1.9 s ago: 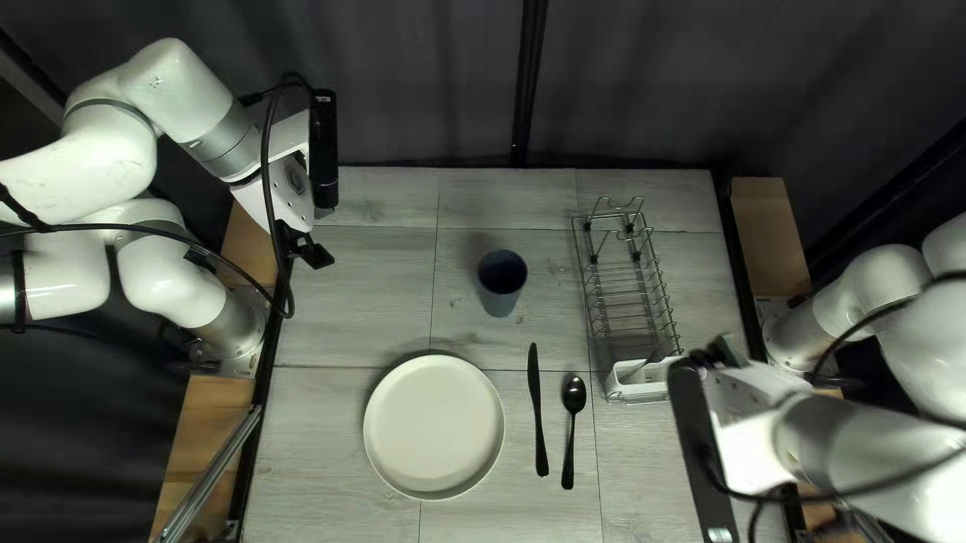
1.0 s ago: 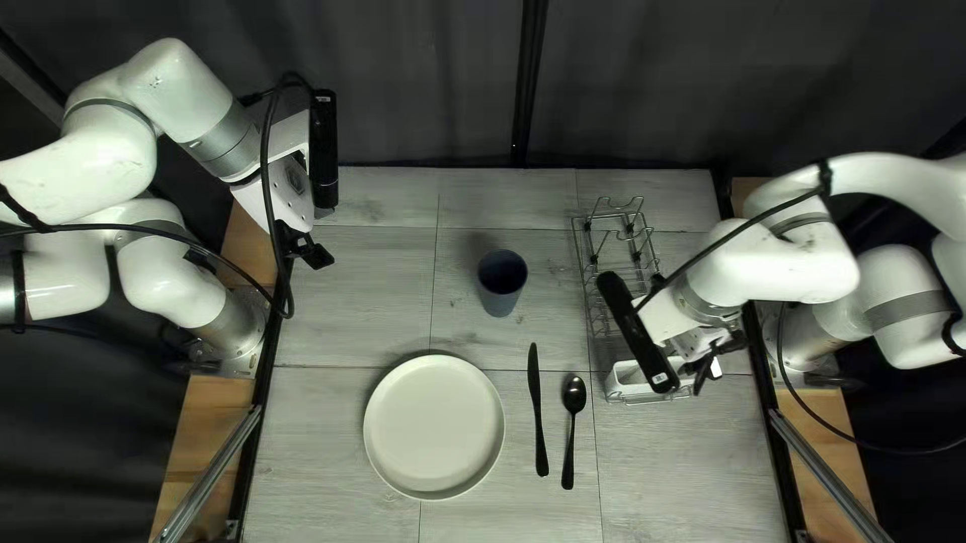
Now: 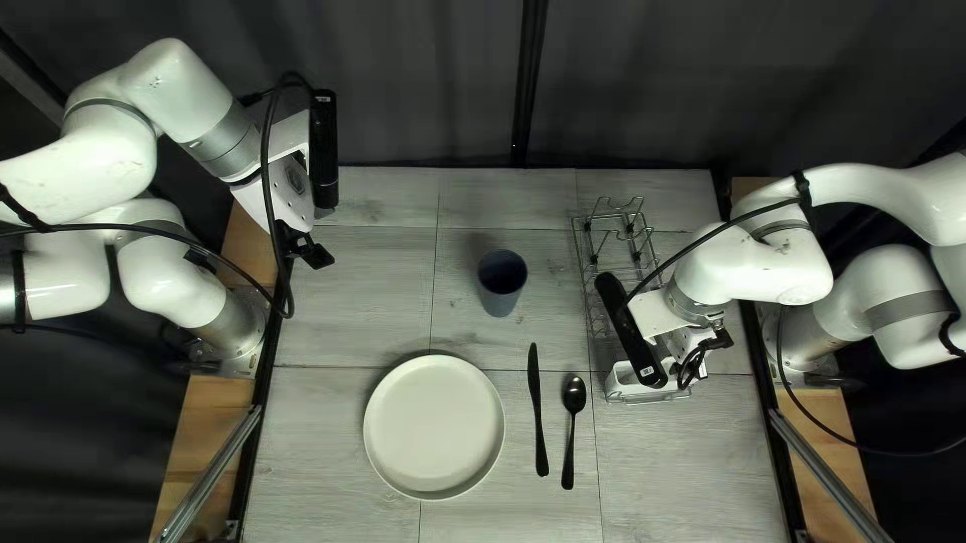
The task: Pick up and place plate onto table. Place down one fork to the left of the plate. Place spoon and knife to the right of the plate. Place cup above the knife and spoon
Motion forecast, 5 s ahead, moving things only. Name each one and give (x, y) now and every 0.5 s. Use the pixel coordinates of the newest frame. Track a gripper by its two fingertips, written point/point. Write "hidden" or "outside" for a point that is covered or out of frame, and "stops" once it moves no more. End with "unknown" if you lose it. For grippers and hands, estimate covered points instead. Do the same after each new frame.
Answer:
black fork: (645, 367) (647, 364) (673, 356) (626, 357) (579, 358) (527, 362) (485, 372) (477, 374) stops
robot's left gripper: (322, 214)/(322, 261) (322, 214)/(322, 261) (322, 214)/(322, 261) (322, 214)/(322, 261) (322, 214)/(322, 261) (322, 214)/(322, 261) (322, 214)/(322, 261) (322, 214)/(322, 261) (334, 238)/(342, 288) (374, 317)/(385, 382) (426, 351)/(425, 420)
robot's right gripper: (667, 350)/(666, 348) (673, 350)/(671, 346) (703, 338)/(703, 337) (730, 314)/(730, 314) (661, 328)/(661, 328) (575, 354)/(575, 354) (529, 369)/(529, 369) stops

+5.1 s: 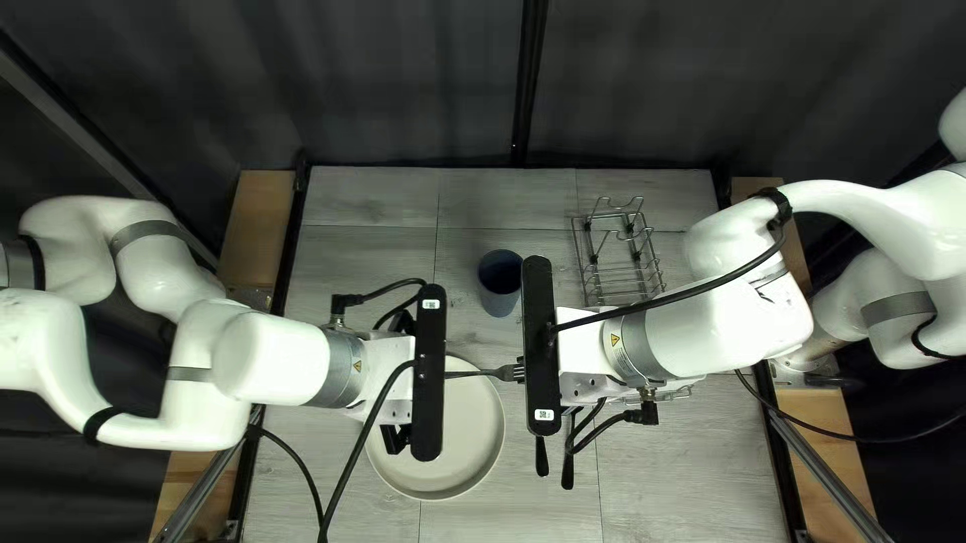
black fork: (477, 374) (477, 374) (477, 374) (471, 371) (462, 367) (452, 360) (442, 349) (432, 338) (432, 338) (432, 338) (406, 354)
robot's left gripper: (432, 352)/(429, 421) (443, 352)/(439, 417) (449, 383)/(449, 383) (449, 383)/(449, 383) (439, 380)/(439, 380) (419, 367)/(419, 367) (398, 352)/(398, 352) (398, 352)/(398, 352) (400, 355)/(400, 355) (401, 364)/(401, 364) (385, 387)/(385, 387)
robot's right gripper: (529, 370)/(529, 370) (529, 370)/(529, 370) (529, 370)/(529, 370) (536, 404)/(532, 334) (536, 404)/(532, 334) (536, 404)/(532, 334) (538, 403)/(533, 333) (614, 353)/(614, 287) (666, 347)/(666, 283) stops

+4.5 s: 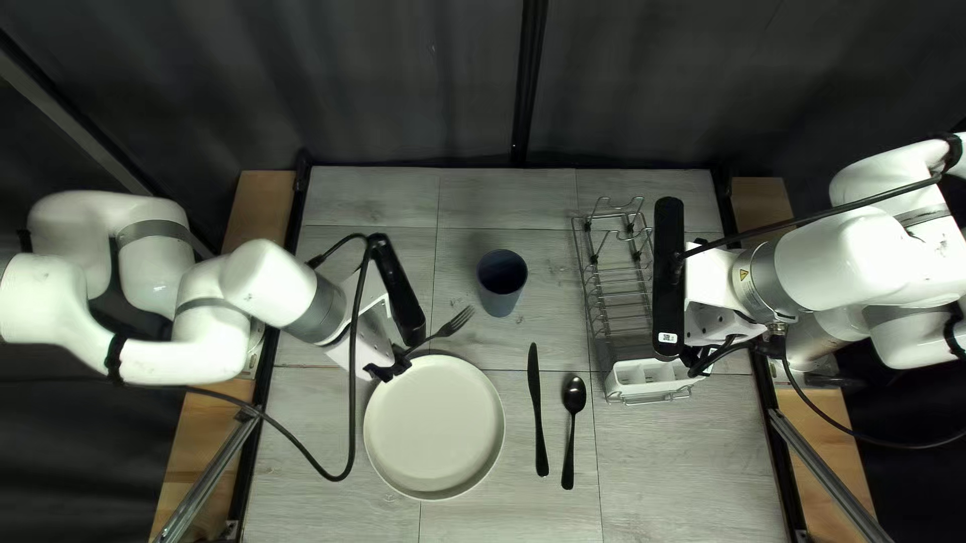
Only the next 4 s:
black fork: (432, 338) (405, 355) (379, 372) (364, 380) (354, 386) (346, 395) (339, 406) (336, 412) (334, 416)
robot's left gripper: (400, 365)/(400, 365) (385, 387)/(385, 387) (371, 399)/(371, 399) (364, 400)/(364, 400) (349, 408)/(349, 408) (345, 417)/(345, 417) (338, 431)/(338, 431) (336, 436)/(336, 436) (307, 435)/(357, 436)

